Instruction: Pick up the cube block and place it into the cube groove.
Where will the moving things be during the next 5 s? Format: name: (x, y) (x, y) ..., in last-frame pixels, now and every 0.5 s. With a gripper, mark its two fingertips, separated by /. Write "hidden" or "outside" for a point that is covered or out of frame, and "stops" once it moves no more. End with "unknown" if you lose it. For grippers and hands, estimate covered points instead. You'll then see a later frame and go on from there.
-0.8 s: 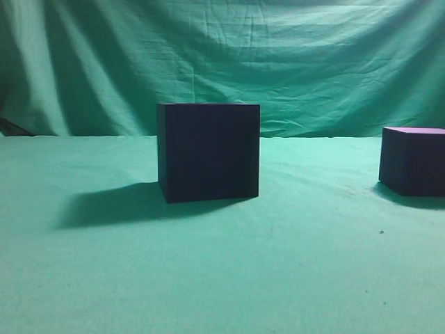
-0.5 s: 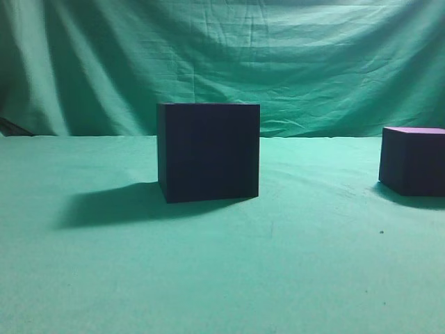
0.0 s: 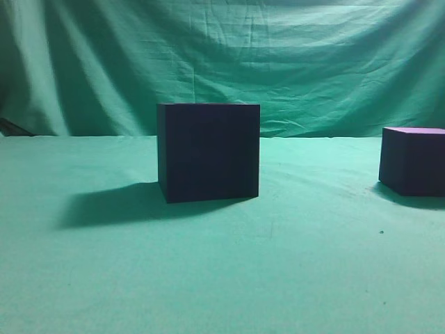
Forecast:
purple cube block: (419, 161) (419, 161) (419, 161) (419, 161) (419, 161) (419, 161) (405, 144) (351, 74) (287, 25) (213, 48) (210, 80)
black robot gripper: outside outside outside outside outside outside (371, 129)/(433, 127) (319, 64)/(384, 61) (257, 20)/(324, 16) (180, 42)/(248, 38) (175, 72)/(240, 70)

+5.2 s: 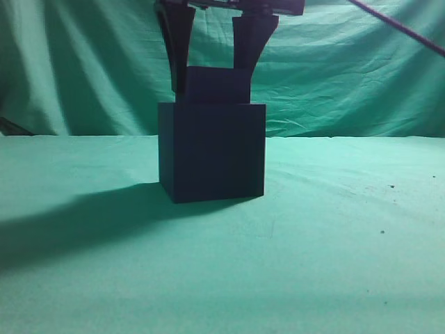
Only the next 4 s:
black robot gripper: (179, 93)/(241, 90) (168, 77)/(248, 78) outside outside outside outside outside outside outside

